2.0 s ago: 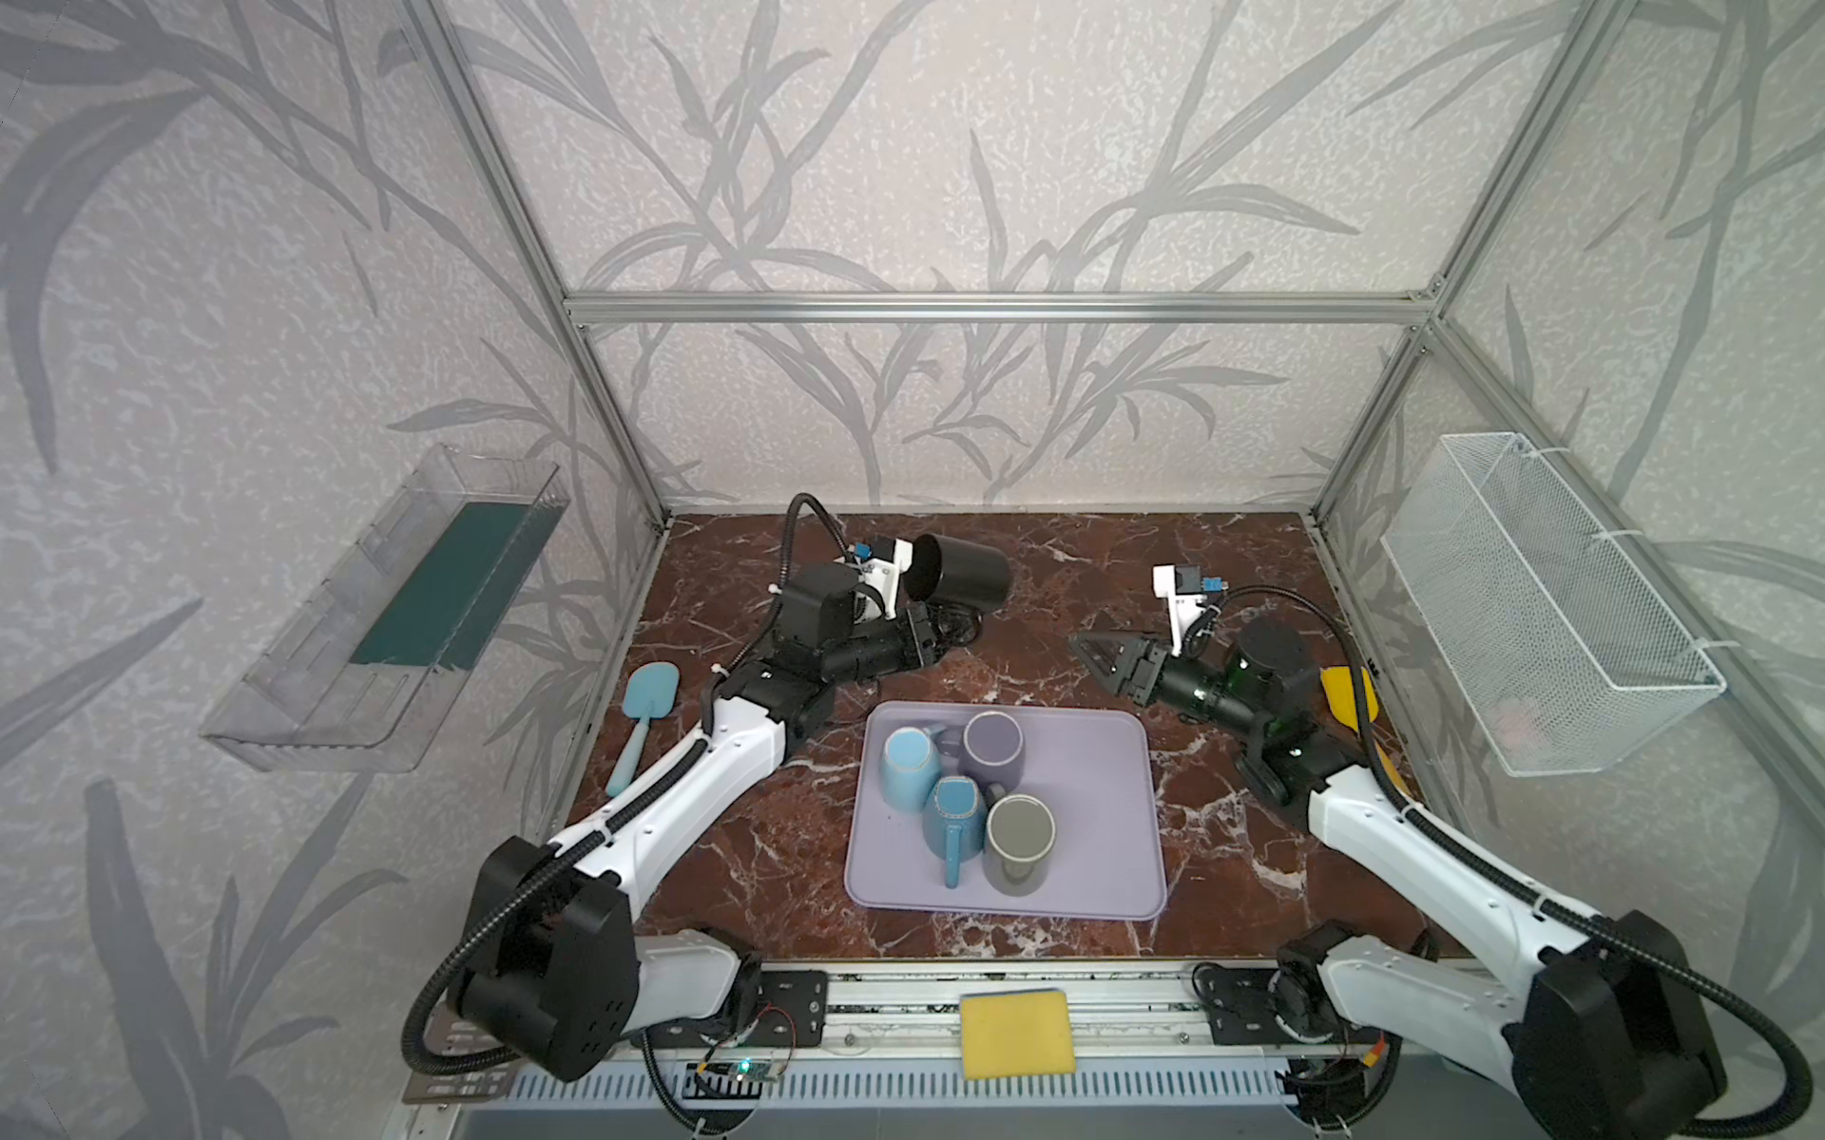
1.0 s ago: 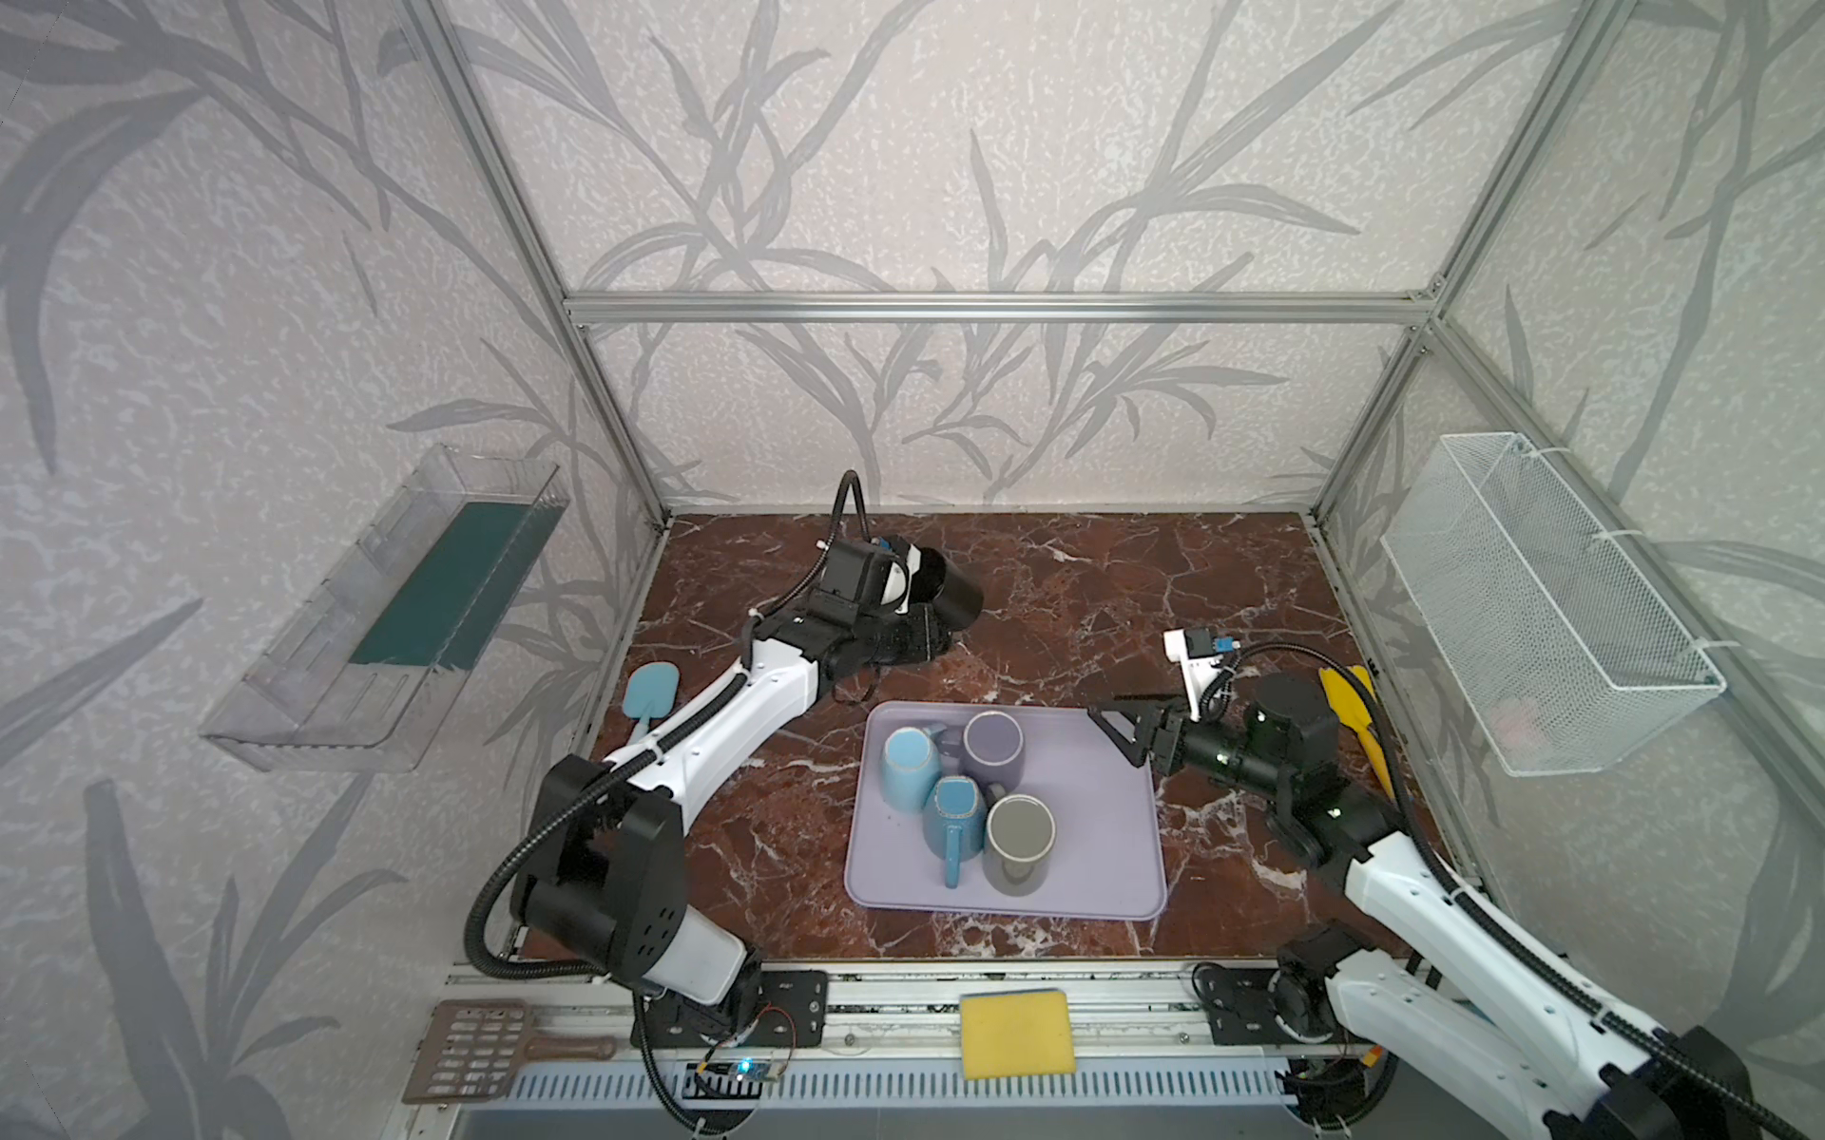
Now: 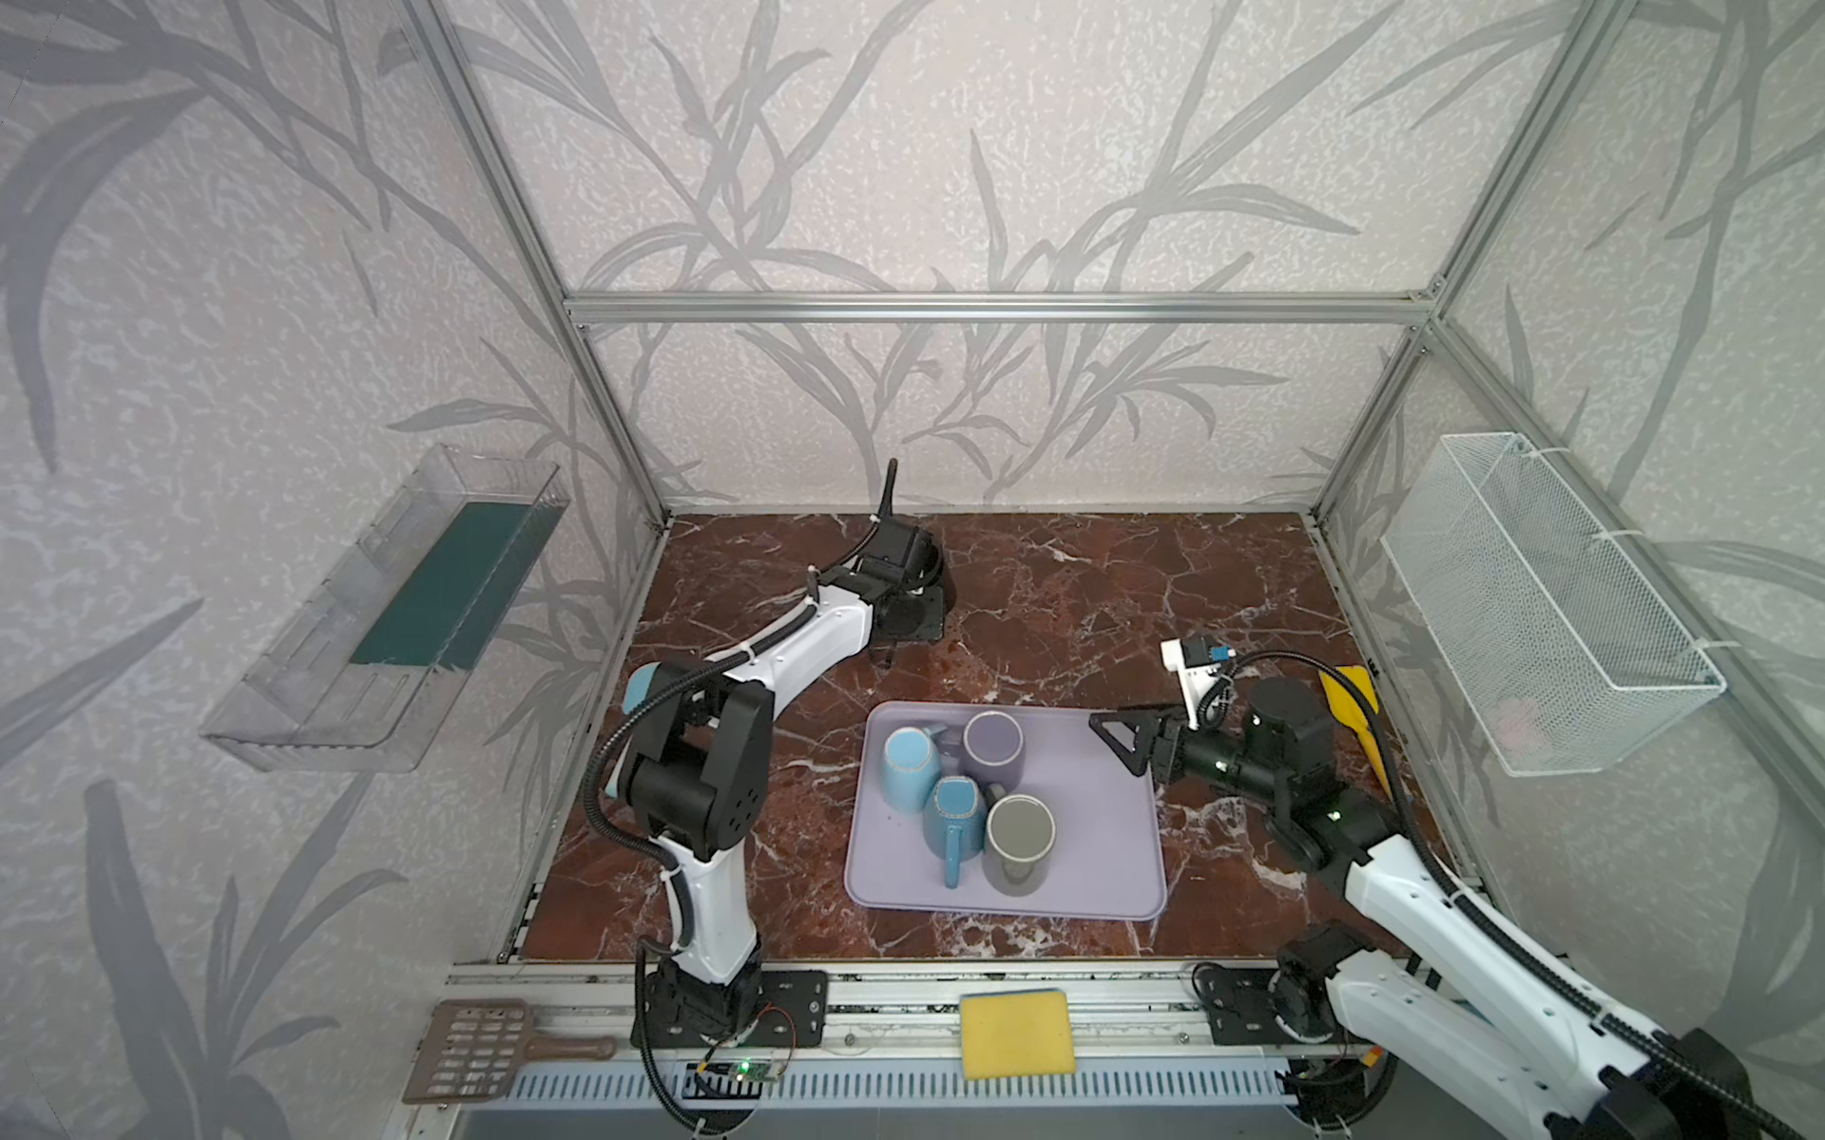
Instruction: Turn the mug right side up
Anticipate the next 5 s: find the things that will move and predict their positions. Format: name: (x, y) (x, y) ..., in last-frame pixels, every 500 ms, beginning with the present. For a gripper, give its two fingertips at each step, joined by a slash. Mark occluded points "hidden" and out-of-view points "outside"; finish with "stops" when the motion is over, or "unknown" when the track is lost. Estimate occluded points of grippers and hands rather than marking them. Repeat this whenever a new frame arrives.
robot's left gripper: (920, 618)/(929, 618) (916, 632)/(925, 632) (915, 632)/(923, 633) (912, 633)/(920, 634) (911, 631)/(919, 632) (900, 624)/(926, 626) (899, 607)/(928, 609) (895, 587)/(926, 589) (879, 633)/(911, 635) (863, 666)/(897, 668) (877, 725)/(911, 727)
robot's right gripper: (1091, 719)/(1117, 712) (1095, 727)/(1122, 718) (1096, 728)/(1123, 720) (1096, 729)/(1124, 720) (1098, 730)/(1126, 721) (1101, 729)/(1130, 720) (1102, 731)/(1131, 722) (1101, 737)/(1131, 727) (1074, 752)/(1103, 739) (1051, 756)/(1081, 741) (1044, 759)/(1077, 741)

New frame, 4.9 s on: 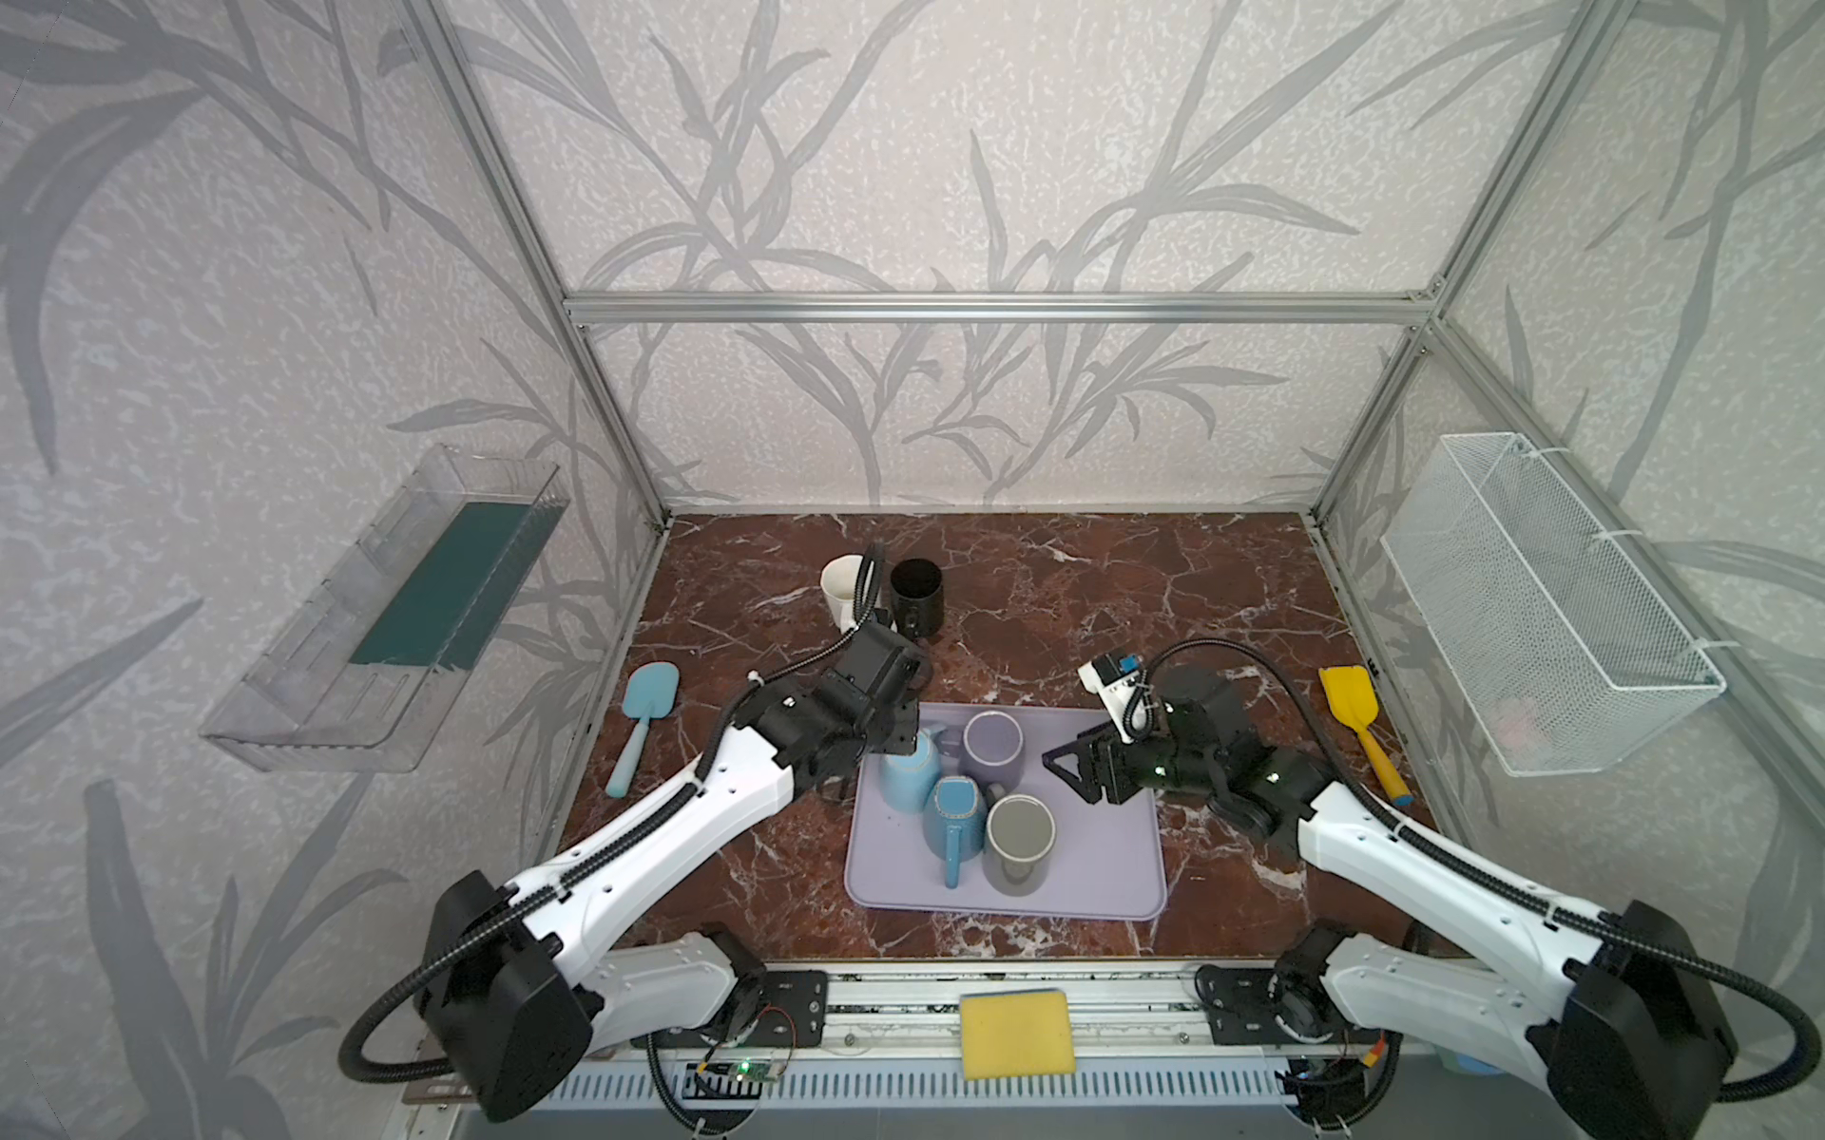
robot's left gripper: (873, 709)/(907, 712) (893, 782)/(928, 784) (935, 819)/(970, 824) (935, 844)/(968, 848) (941, 849)/(963, 852) (947, 850)/(957, 851) (947, 848)/(957, 850) (947, 848)/(957, 849) (942, 832)/(952, 834) (938, 815)/(948, 818) (945, 781)/(955, 784)

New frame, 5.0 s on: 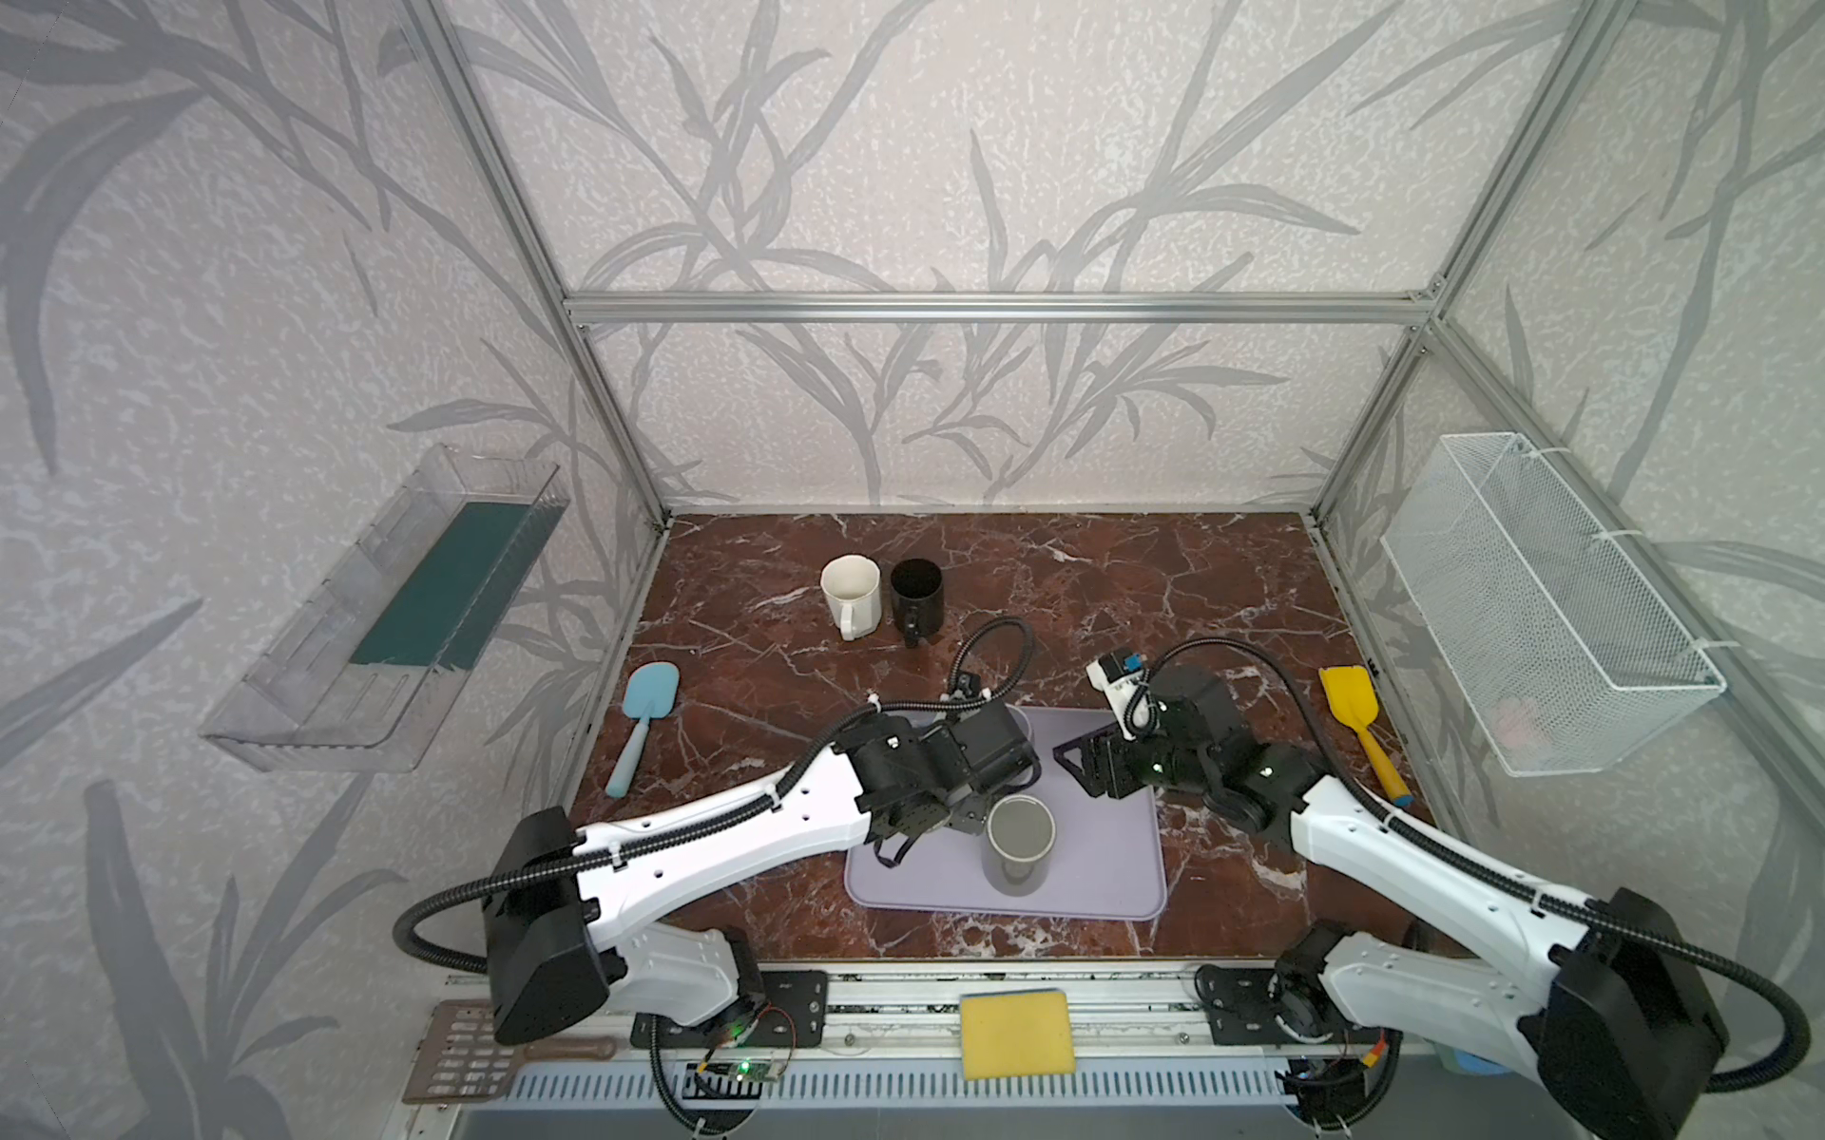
blue mug with red flower: hidden hidden hidden (981, 627) (1004, 590) (1018, 571) (1031, 555) (1037, 552) (1044, 549) stops
robot's left gripper: (945, 781)/(955, 784) (934, 763)/(945, 765) (947, 706)/(957, 709) (965, 662)/(976, 664) (987, 627)/(997, 630) (1008, 596)/(1017, 598) (1021, 598)/(1029, 600) (1028, 596)/(1035, 598) (1036, 593)/(1043, 595) stops
robot's right gripper: (1055, 753)/(1092, 738) (1055, 752)/(1092, 736) (1052, 744)/(1088, 729) (1042, 707)/(1071, 697) (1047, 652)/(1064, 648) (1052, 624)/(1056, 617) (1048, 606)/(1043, 602) (1050, 599)/(1043, 595) (1054, 597)/(1048, 593) stops

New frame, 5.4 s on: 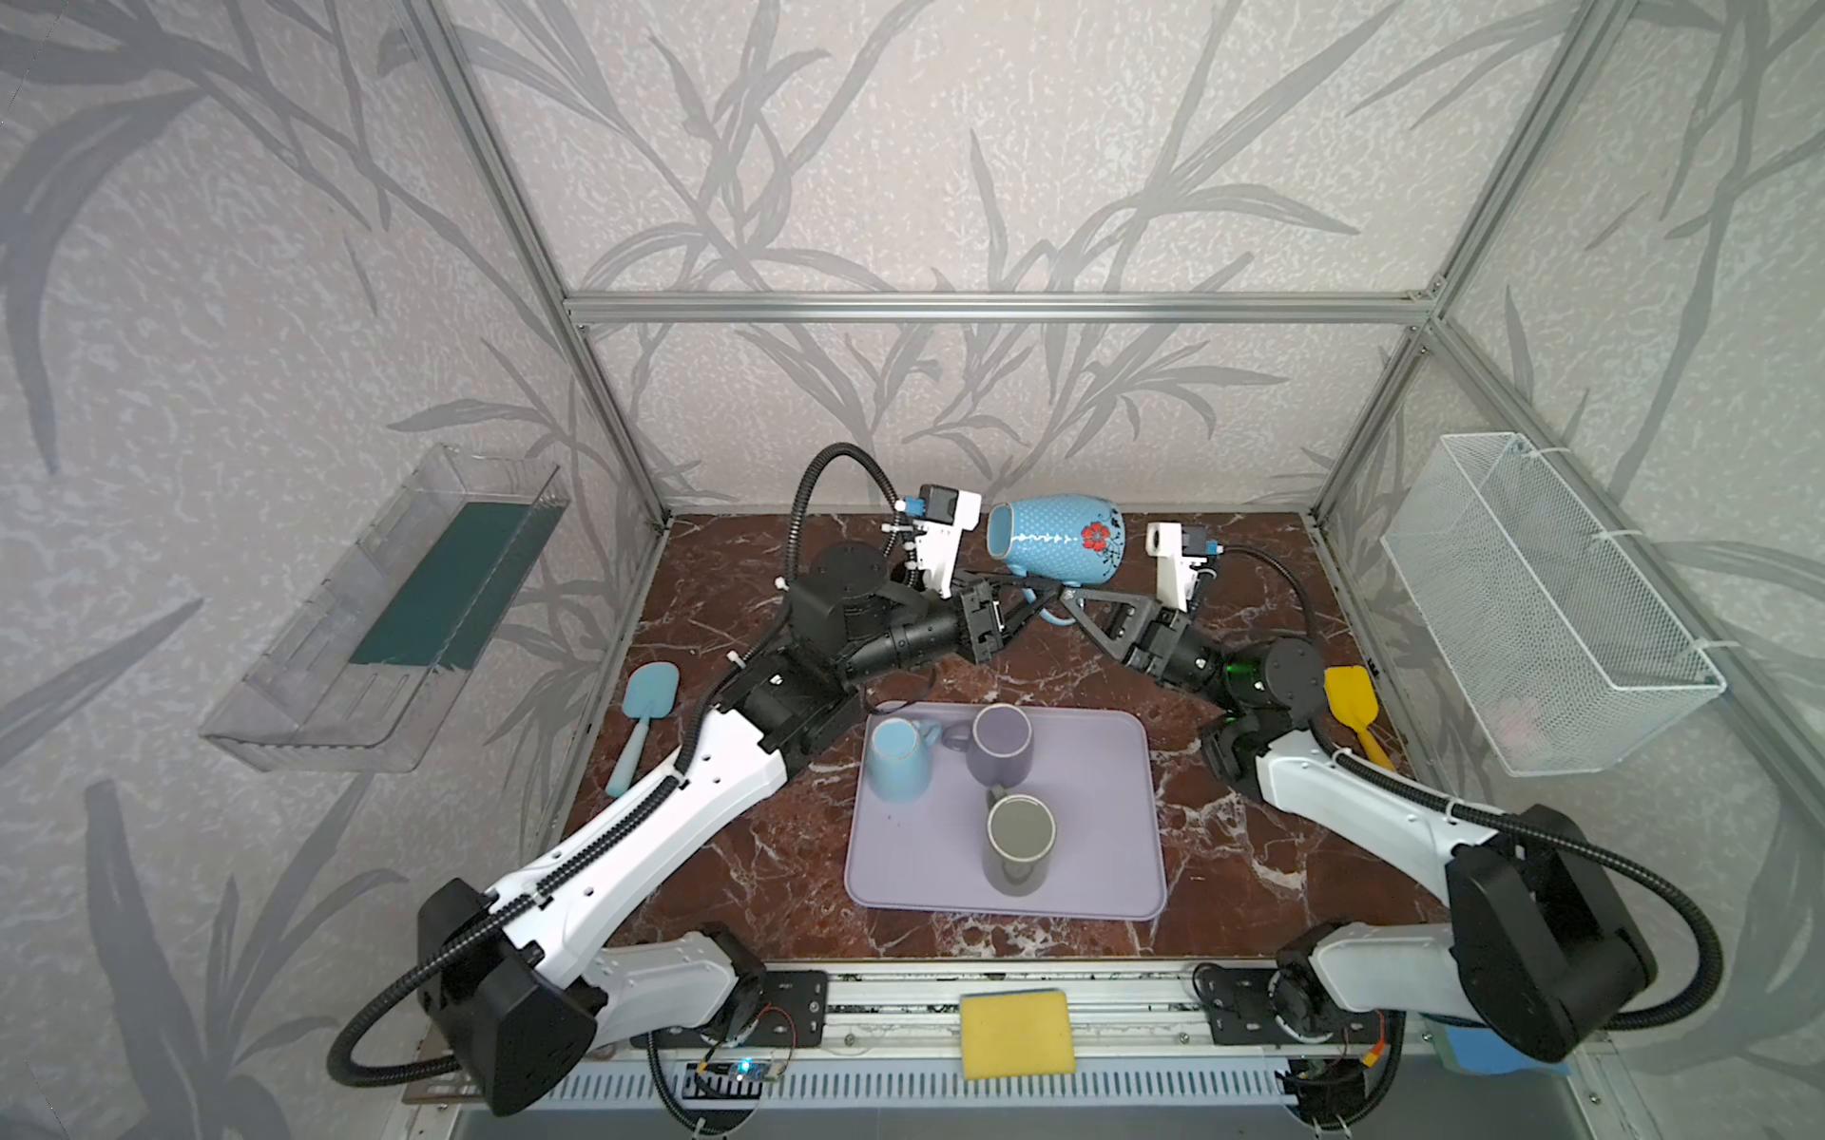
blue mug with red flower: (1055, 541) (1055, 544) (1052, 553) (1044, 579) (1024, 610) (1017, 616) (1009, 621) (1006, 614) (1003, 606) (999, 598) (993, 593)
robot's left gripper: (1043, 583)/(1053, 587) (1038, 581)/(1056, 587) (1026, 592)/(1047, 597) (999, 606)/(1023, 612) (980, 626)/(1005, 630) (956, 634)/(983, 638) (948, 637)/(975, 642) (934, 642)/(962, 645) (913, 649)/(941, 651) (895, 651)/(924, 653) (883, 653)/(913, 655)
robot's right gripper: (1064, 591)/(1059, 589) (1062, 592)/(1058, 591) (1061, 600)/(1057, 600) (1053, 623)/(1051, 624) (1033, 649)/(1034, 652) (1019, 658)/(1020, 661) (1020, 654)/(1025, 658) (1023, 634)/(1030, 636) (1019, 619)/(1028, 620) (1006, 628)/(1017, 628) (999, 611)/(1011, 610)

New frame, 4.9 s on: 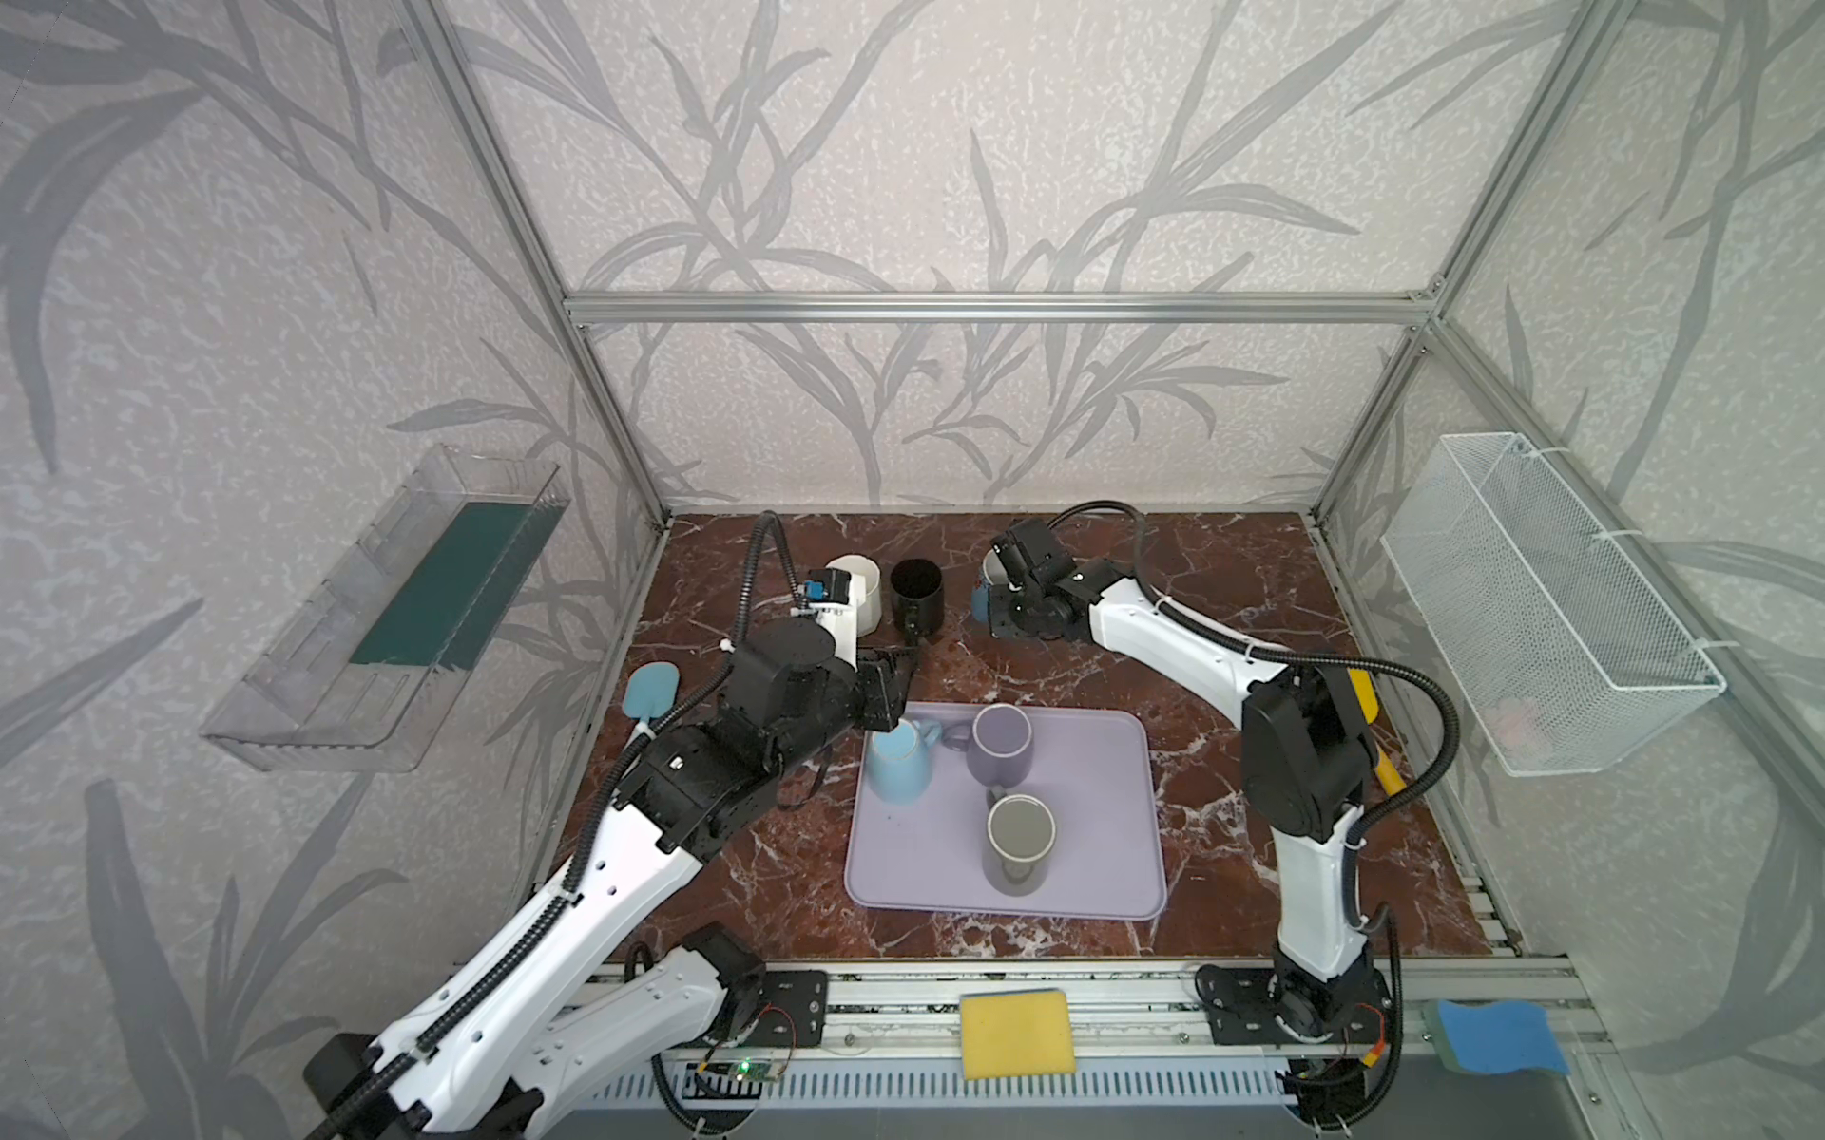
robot's left gripper: (885, 652)/(915, 654) (875, 659)/(906, 662) (868, 664)/(898, 667) (861, 666)/(892, 668) (857, 667)/(888, 669) (853, 669)/(884, 672) (851, 669)/(882, 672) (847, 670)/(878, 673) (844, 675)/(878, 679) (859, 684)/(895, 687) (900, 704)/(933, 707)
robot's right gripper: (1001, 613)/(1013, 612) (989, 608)/(1001, 606) (986, 607)/(998, 606) (979, 614)/(990, 612) (978, 616)/(989, 614) (975, 615)/(991, 612) (970, 612)/(991, 609) (965, 616)/(982, 614) (974, 619)/(995, 615) (1015, 648)/(1038, 639) (1051, 693)/(1075, 682)

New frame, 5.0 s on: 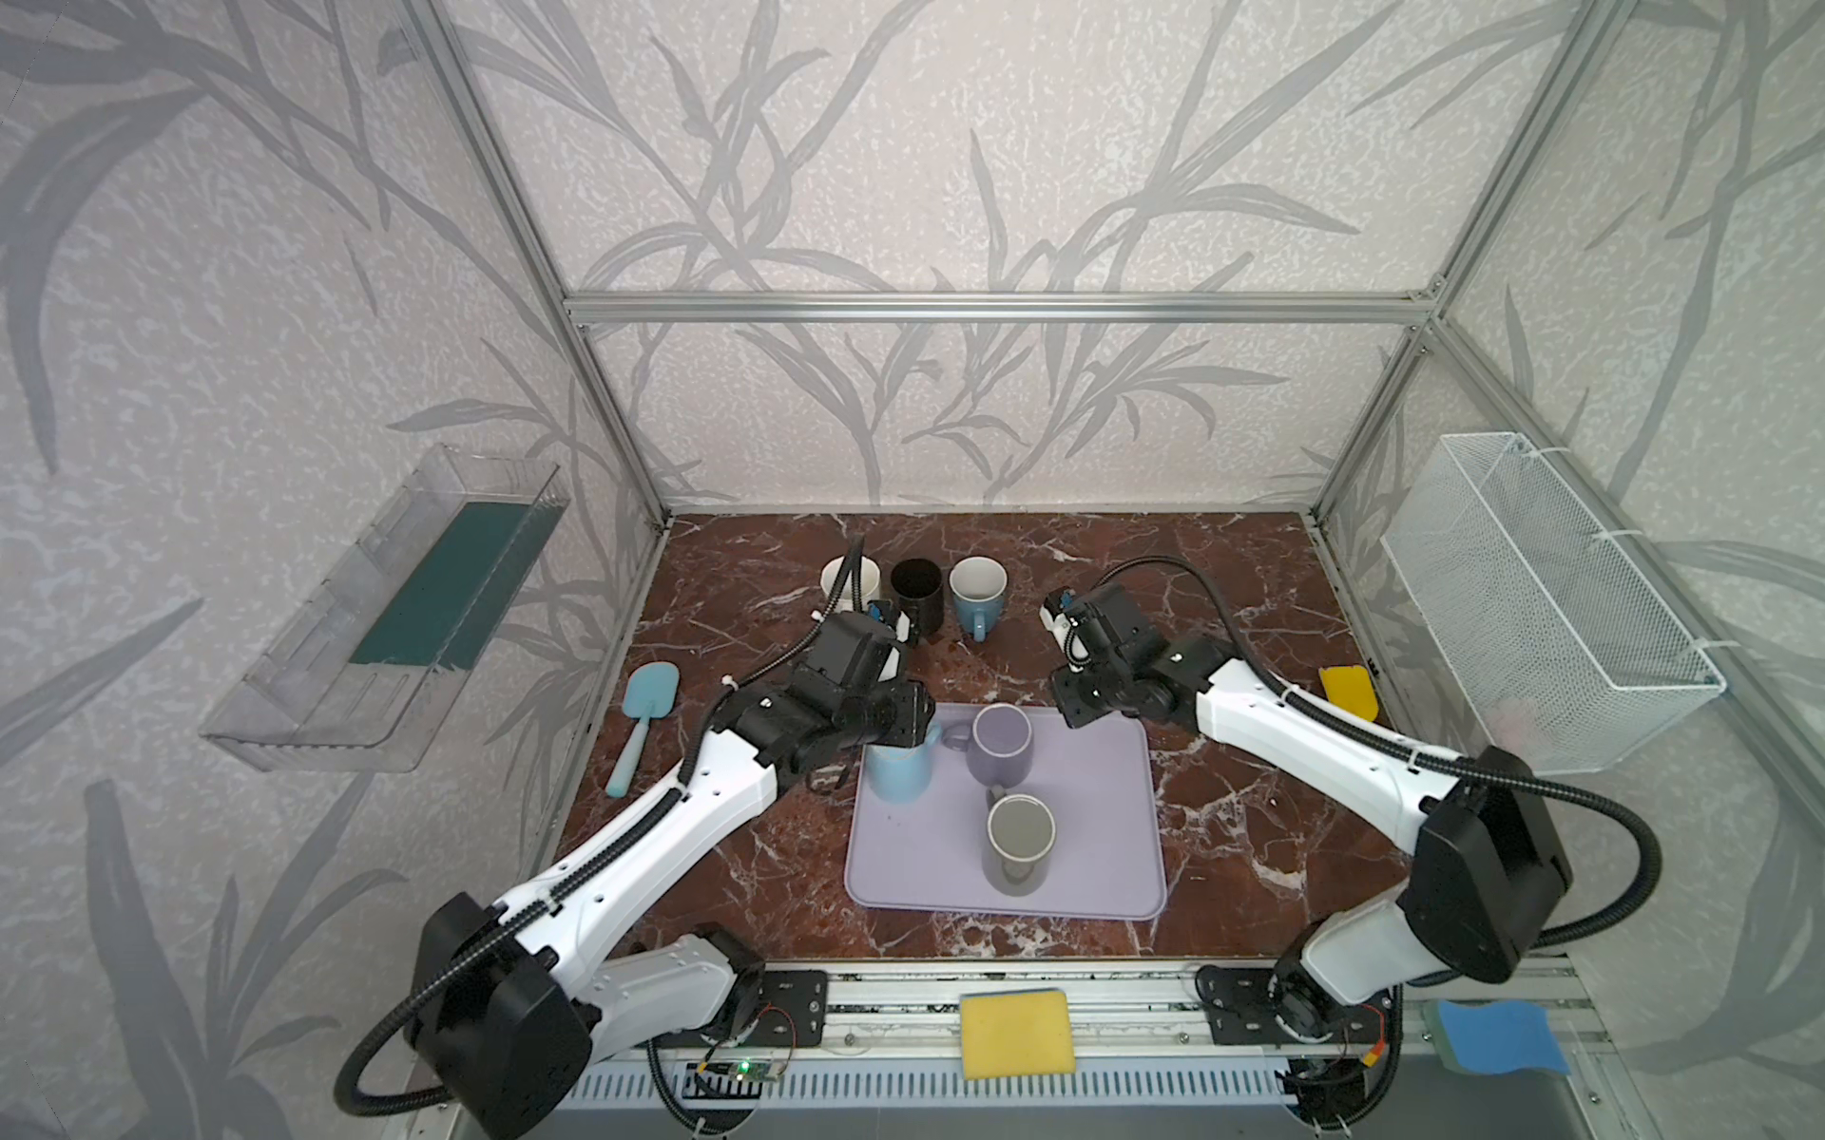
purple mug: (998, 747) (998, 747) (998, 747) (1009, 749) (1021, 752) (1024, 752) (1026, 752) (1029, 752) (1033, 750) (1034, 738) (1029, 735)
robot's left gripper: (900, 704)/(933, 707) (923, 694)/(954, 703) (931, 694)/(959, 706) (942, 706)/(967, 720) (961, 727)/(985, 742) (963, 735)/(987, 752) (973, 747)/(994, 767) stops
robot's right gripper: (1051, 693)/(1075, 682) (1055, 703)/(1078, 692) (1076, 699)/(1101, 689) (1087, 699)/(1114, 688) (1090, 699)/(1118, 689) (1095, 699)/(1123, 689) stops

